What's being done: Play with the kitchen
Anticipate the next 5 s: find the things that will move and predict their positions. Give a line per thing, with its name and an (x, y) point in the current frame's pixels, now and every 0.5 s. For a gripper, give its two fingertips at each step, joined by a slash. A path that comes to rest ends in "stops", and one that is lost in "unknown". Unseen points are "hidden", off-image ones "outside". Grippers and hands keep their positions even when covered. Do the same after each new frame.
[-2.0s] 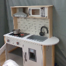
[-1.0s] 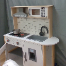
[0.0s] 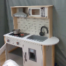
white oven door with window: (1, 57) (1, 57) (3, 58) (5, 58) (8, 58) (9, 58) (11, 57) (12, 57) (13, 56) (14, 56) (14, 56)
gripper: outside outside outside (2, 52)/(3, 58) (7, 51)/(7, 57) (9, 50)/(9, 56) (11, 49)/(11, 54) (12, 47)/(12, 53) (14, 47)/(14, 52) (12, 47)/(12, 53) (11, 48)/(11, 54)

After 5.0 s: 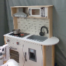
gripper: (11, 48)/(11, 54) (9, 45)/(9, 51) (7, 42)/(7, 48) (4, 40)/(5, 46) (2, 38)/(4, 44) (1, 37)/(4, 43) (1, 37)/(4, 43) outside/(3, 41) (0, 34)/(3, 38) (1, 30)/(4, 35) (2, 26)/(4, 32)

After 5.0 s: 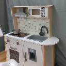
gripper: (2, 26)/(4, 32) (3, 24)/(4, 30) (3, 23)/(4, 29) (3, 22)/(3, 28) (5, 21)/(3, 27) (5, 21)/(4, 26) (6, 20)/(3, 25) (5, 20)/(3, 25) (5, 20)/(2, 25) (5, 21)/(2, 25) (7, 21)/(3, 25)

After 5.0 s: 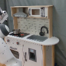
gripper: (7, 21)/(3, 25) (9, 23)/(5, 26) (11, 23)/(7, 27) (14, 24)/(10, 27) (15, 26)/(12, 29) (16, 27)/(12, 30) (16, 28)/(13, 31) (16, 28)/(13, 30) (16, 28)/(13, 30) (16, 28)/(14, 31) (16, 32)/(15, 34)

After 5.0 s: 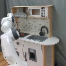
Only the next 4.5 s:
small steel pot: (16, 32) (16, 32) (16, 32) (15, 30) (15, 30) (14, 30) (14, 29) (16, 28) (18, 28) (19, 28)
gripper: (16, 32)/(15, 34) (15, 33)/(15, 34) (15, 33)/(15, 33) (13, 31)/(13, 31) (13, 31)/(13, 31) (11, 30)/(11, 30) (12, 29)/(12, 29) (13, 27)/(13, 27) (16, 28)/(16, 28) (16, 29)/(16, 29)

